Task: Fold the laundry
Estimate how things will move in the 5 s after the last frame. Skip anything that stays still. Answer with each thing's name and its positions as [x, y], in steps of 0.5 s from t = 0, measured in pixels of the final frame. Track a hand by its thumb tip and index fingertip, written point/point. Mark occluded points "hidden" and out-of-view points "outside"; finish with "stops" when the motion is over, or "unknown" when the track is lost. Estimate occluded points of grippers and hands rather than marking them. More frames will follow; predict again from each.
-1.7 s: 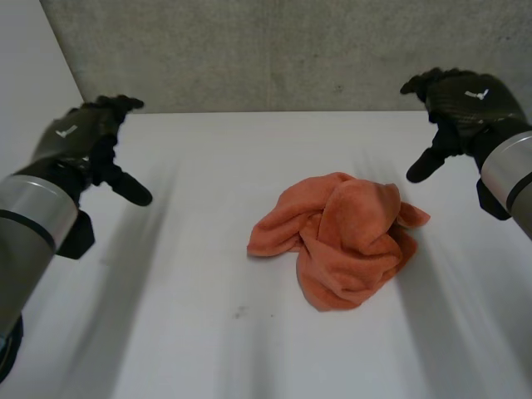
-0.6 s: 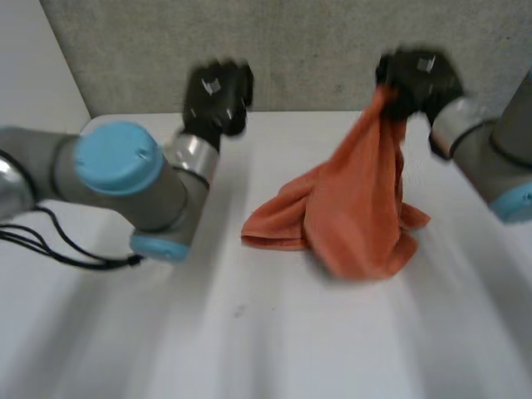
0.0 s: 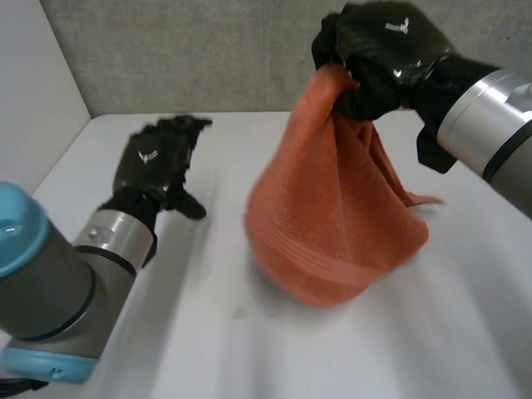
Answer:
orange towel: [334, 208] [308, 211] [283, 212] [259, 213] [273, 277] [264, 282] [280, 254] [277, 113] [288, 214] [289, 214] [278, 214]
left robot hand: [202, 214]/[209, 122] [254, 241]/[262, 183] [237, 239]/[245, 201] [156, 212]/[164, 179] [230, 339]/[245, 256] [239, 248]/[252, 188] [244, 206]/[253, 186] [146, 60]/[152, 42] [181, 223]/[188, 201] [175, 184]/[183, 164] [164, 175]/[173, 154]
right robot hand: [339, 104]/[319, 67] [330, 49]/[309, 22] [345, 72]/[326, 50] [383, 165]/[370, 146] [374, 233]/[346, 214] [335, 218]/[290, 195] [336, 152]/[297, 126] [364, 68]/[351, 38] [353, 243]/[321, 183] [359, 238]/[356, 163] [325, 254]/[335, 199]

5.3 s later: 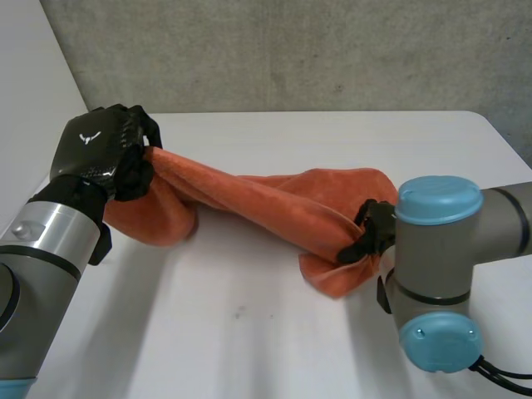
orange towel: [270, 214] [287, 203] [287, 191] [285, 200] [284, 209] [283, 218] [272, 162] [262, 107] [255, 92] [260, 211] [254, 221]
left robot hand: [150, 169]/[157, 148] [136, 205]/[141, 183] [158, 170]/[165, 150] [151, 181]/[158, 160] [145, 191]/[151, 171] [138, 202]/[145, 181] [115, 160]/[121, 137] [92, 117]/[98, 92] [83, 121]/[89, 93] [120, 272]/[131, 236] [106, 266]/[131, 219]
right robot hand: [341, 258]/[357, 223] [407, 172]/[400, 146] [392, 151]/[376, 126] [405, 185]/[394, 163] [417, 219]/[412, 200] [430, 254]/[431, 237] [437, 186]/[435, 165] [445, 119]/[439, 93] [447, 98]/[436, 67] [428, 234]/[412, 198] [429, 239]/[413, 201]

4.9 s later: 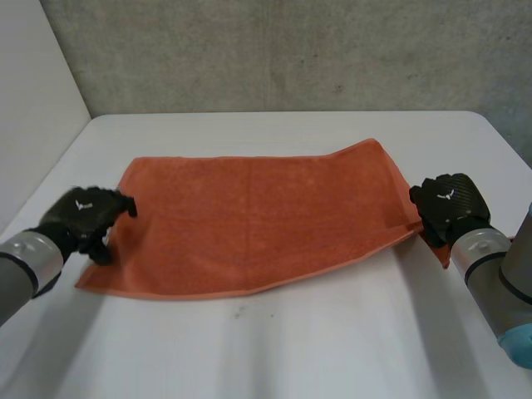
orange towel: [254, 221] [255, 223] [255, 223] [255, 224] [256, 221] [261, 226] [273, 243] [298, 215] [356, 182] [387, 164] [386, 177]
left robot hand: [108, 261]/[134, 214] [97, 288]/[119, 240] [101, 293]/[119, 250] [101, 283]/[115, 245] [99, 274]/[111, 248] [65, 276]/[77, 253] [46, 272]/[59, 248] [103, 174]/[116, 129] [189, 202]/[201, 137] [266, 231]/[275, 159] [264, 242]/[271, 177]
right robot hand: [430, 237]/[413, 199] [428, 245]/[411, 207] [427, 247]/[411, 208] [425, 250]/[408, 210] [425, 251]/[408, 211] [447, 278]/[421, 238] [475, 278]/[441, 243] [450, 136]/[435, 109] [462, 62]/[448, 41] [472, 8]/[456, 0] [476, 22]/[461, 2]

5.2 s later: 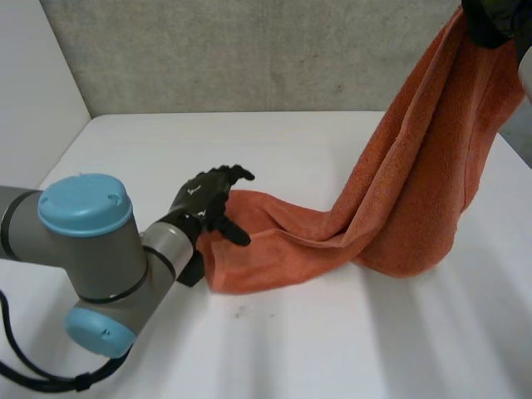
orange towel: [389, 185] [387, 175] [324, 213] [262, 251] [281, 107] [247, 144] [270, 207] [270, 210] [268, 208] [269, 204] [273, 198]
left robot hand: [246, 241]/[253, 177] [275, 255]/[286, 214] [211, 252]/[221, 222] [146, 249]/[156, 229] [126, 66]/[132, 42] [128, 190]/[136, 163] [137, 258]/[146, 231] [138, 261]/[147, 231] [137, 269]/[145, 233] [129, 263]/[136, 229] [111, 236]/[116, 216]
right robot hand: [478, 37]/[464, 4] [490, 0]/[474, 0] [462, 125]/[441, 108] [434, 249]/[408, 216] [453, 31]/[441, 25] [426, 177]/[414, 147] [442, 264]/[437, 240] [438, 272]/[434, 251] [449, 255]/[446, 238] [457, 244]/[454, 229] [460, 241]/[458, 226]

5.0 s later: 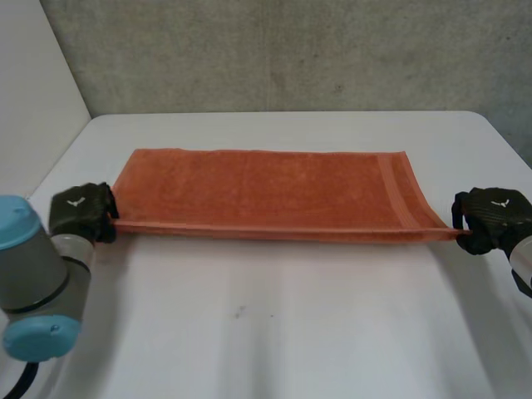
orange towel: [273, 198] [270, 232] [272, 227] [273, 216] [273, 219] [273, 222] [321, 227] [333, 228] [308, 231] [291, 234] [281, 230]
left robot hand: [111, 236]/[116, 216] [89, 261]/[99, 236] [117, 219]/[129, 195] [136, 207]/[145, 170] [137, 236]/[144, 176] [138, 260]/[142, 181] [138, 260]/[143, 181] [136, 259]/[140, 180] [165, 242]/[173, 163] [193, 230]/[205, 149] [185, 237]/[196, 154]
right robot hand: [460, 241]/[458, 226] [478, 254]/[464, 231] [453, 217]/[439, 188] [436, 207]/[423, 175] [438, 236]/[425, 201] [440, 255]/[429, 223] outside [320, 179]/[291, 145] [322, 199]/[297, 148] [314, 221]/[293, 160] [291, 224]/[266, 182]

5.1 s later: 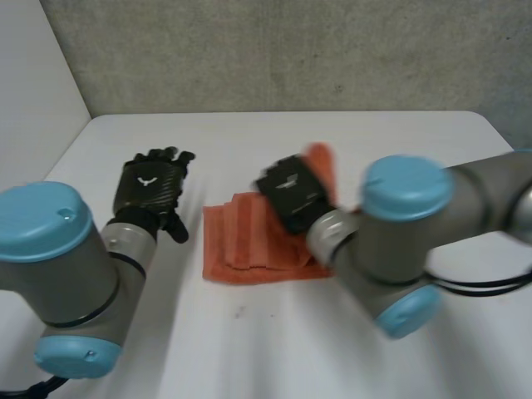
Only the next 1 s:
orange towel: [278, 229] [270, 234] [261, 238]
left robot hand: [184, 239]/[194, 155] [204, 253]/[210, 178] [224, 268]/[227, 200]
right robot hand: [287, 224]/[261, 187] [286, 243]/[267, 196] [286, 261]/[274, 205]

